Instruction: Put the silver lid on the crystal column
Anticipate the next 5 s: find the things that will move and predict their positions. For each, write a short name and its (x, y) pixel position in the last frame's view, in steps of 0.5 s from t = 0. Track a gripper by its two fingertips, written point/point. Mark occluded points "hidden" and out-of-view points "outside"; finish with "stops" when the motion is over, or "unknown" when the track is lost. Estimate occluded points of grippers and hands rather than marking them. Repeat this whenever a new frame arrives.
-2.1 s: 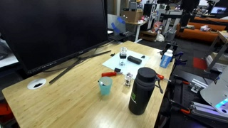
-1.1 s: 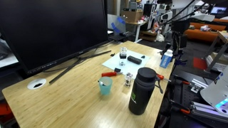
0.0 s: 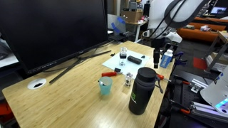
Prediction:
gripper: (156, 61)/(156, 68) (152, 63)/(151, 69) (147, 65)/(145, 71) (142, 69)/(139, 75) (142, 70)/(138, 76) (142, 70)/(139, 76) (143, 71)/(139, 77) (143, 72)/(139, 77) (142, 74)/(140, 77) (141, 75)/(141, 75) (140, 69)/(139, 70)

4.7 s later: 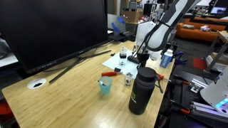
silver lid: hidden (140, 66) (139, 62) (138, 56) (138, 56) (138, 56) (138, 55) (136, 53) (131, 47) (127, 46) (124, 47)
gripper: (141, 74)/(141, 75) (140, 66)/(140, 67) (141, 58)/(140, 58) (139, 55)/(138, 56) (139, 55)/(138, 56) (139, 55)/(138, 56) (139, 55)/(138, 56) (136, 52)/(135, 53) (133, 46)/(132, 46) (128, 45)/(127, 45) (125, 45)/(124, 46)

